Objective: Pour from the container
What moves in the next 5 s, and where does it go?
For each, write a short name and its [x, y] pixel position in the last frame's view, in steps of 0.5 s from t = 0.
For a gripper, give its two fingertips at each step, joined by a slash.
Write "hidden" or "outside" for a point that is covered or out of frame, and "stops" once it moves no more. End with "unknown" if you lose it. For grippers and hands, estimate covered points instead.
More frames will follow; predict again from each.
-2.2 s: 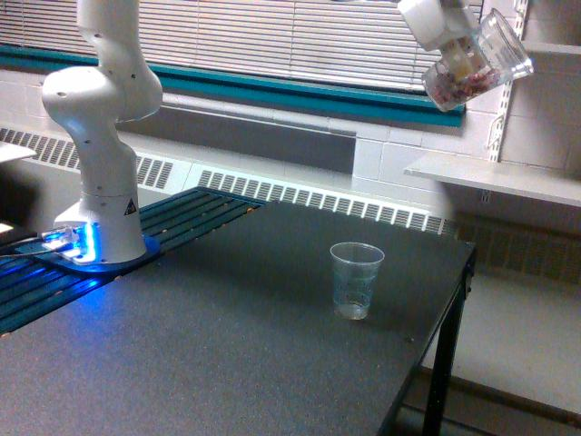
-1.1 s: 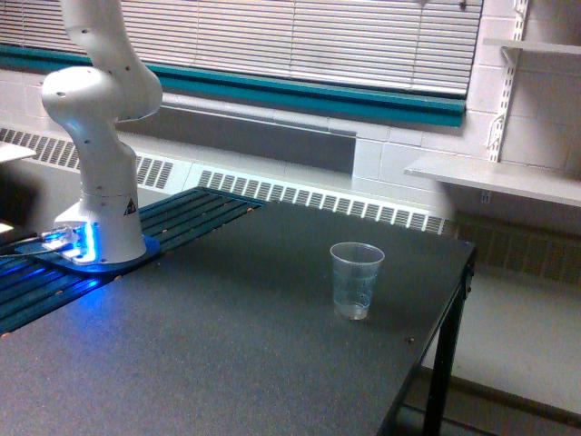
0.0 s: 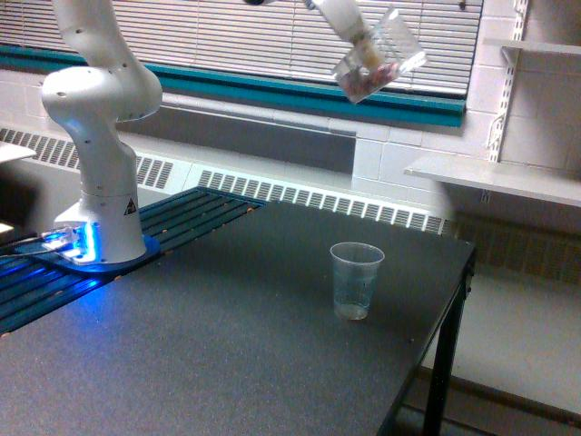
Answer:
clear plastic jar: [379, 58] [352, 93] [329, 129] [304, 157] [286, 172] [279, 179] [277, 182] [275, 184] [278, 184] [292, 177] [314, 186]
red wrapped candies: [369, 81] [343, 113] [319, 147] [295, 173] [276, 185] [269, 190] [267, 191] [264, 193] [268, 191] [282, 187] [303, 194]
gripper: [374, 66]/[375, 67] [346, 103]/[347, 103] [328, 135]/[328, 135] [302, 164]/[303, 164] [286, 177]/[287, 176] [273, 184]/[274, 184] [273, 184]/[274, 184] [273, 188]/[275, 187] [274, 187]/[277, 187] [283, 179]/[286, 179] [315, 183]/[318, 183]

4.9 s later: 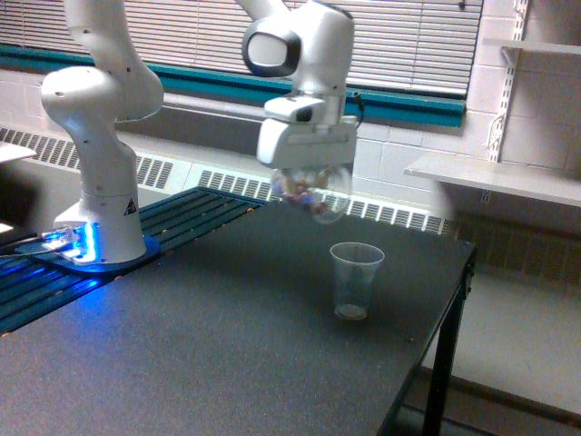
clear plastic jar: [312, 189] [321, 177] [324, 174] [324, 178] [323, 183] [334, 173] [330, 174] [330, 168] [325, 163] [321, 158] [317, 152]
red wrapped candies: [300, 195] [315, 189] [321, 189] [321, 192] [321, 196] [330, 189] [327, 189] [327, 181] [315, 176] [309, 169] [306, 162]
gripper: [302, 189]/[306, 189] [326, 170]/[328, 169] [302, 195]/[305, 194] [296, 203]/[298, 202] [318, 189]/[321, 188] [329, 180]/[332, 179] [326, 180]/[328, 179] [328, 172]/[330, 171] [321, 169]/[323, 169] [316, 163]/[317, 163] [313, 155]/[315, 156]

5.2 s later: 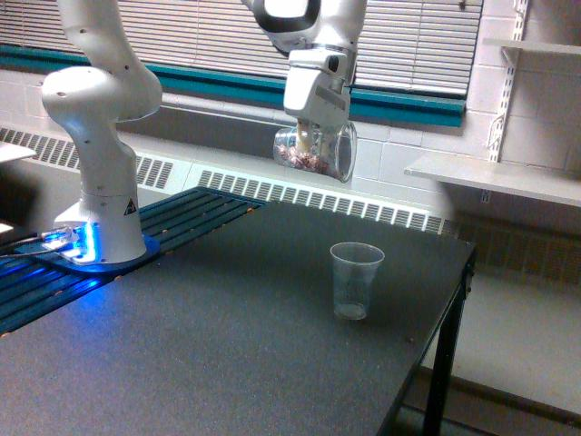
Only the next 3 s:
red wrapped candies: [304, 159] [304, 156] [312, 161] [314, 161] [322, 165] [353, 256] [361, 306]
clear plastic cup: [354, 280] [354, 280] [354, 280] [354, 280] [354, 280] [359, 282] [365, 285]
gripper: [312, 153]/[314, 154] [312, 150]/[313, 151] [311, 150]/[312, 151] [312, 149]/[313, 150] [312, 147]/[313, 148] [313, 145]/[314, 146] [314, 141]/[315, 142]

